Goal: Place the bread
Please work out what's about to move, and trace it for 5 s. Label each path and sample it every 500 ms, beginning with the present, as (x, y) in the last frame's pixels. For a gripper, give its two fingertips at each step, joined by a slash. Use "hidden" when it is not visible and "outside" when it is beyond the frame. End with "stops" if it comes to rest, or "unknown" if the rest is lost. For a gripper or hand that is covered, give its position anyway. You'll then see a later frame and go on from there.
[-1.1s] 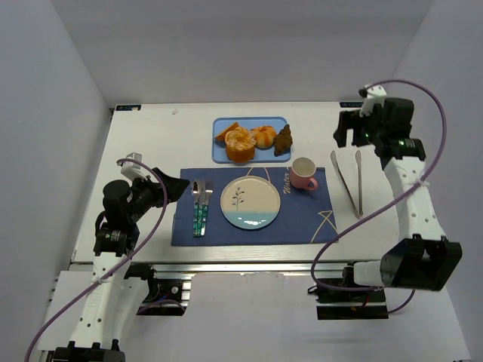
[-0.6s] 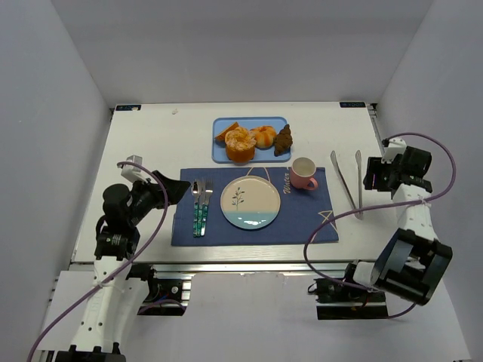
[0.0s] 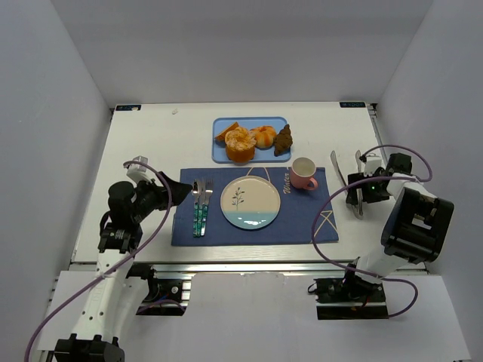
metal tongs: (352, 183) (352, 183) (347, 173) (317, 128) (279, 137) (272, 145) (272, 144) (275, 151) (278, 159) (279, 186) (288, 181)
large round orange bread: (240, 145) (240, 145) (240, 145) (240, 145) (240, 145) (240, 145) (240, 145) (241, 153) (241, 161) (240, 191) (241, 201)
robot's right gripper: (347, 201)/(367, 198) (345, 190)/(361, 186) (352, 180)/(354, 180) (315, 134)/(323, 130) (279, 142)/(287, 140) (271, 150)/(280, 149) (271, 150)/(275, 150) (275, 146)/(277, 147) (279, 162)/(281, 163) (279, 197)/(281, 198) (278, 195)/(284, 196)

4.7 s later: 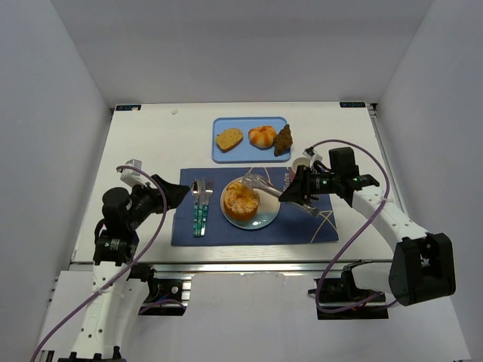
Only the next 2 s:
metal tongs: (279, 194) (296, 168) (331, 160) (352, 174) (352, 183)
robot's right gripper: (278, 199)/(284, 200) (283, 182)/(286, 182) (342, 150)/(346, 151) (348, 185)/(360, 184) (352, 181)/(374, 180)

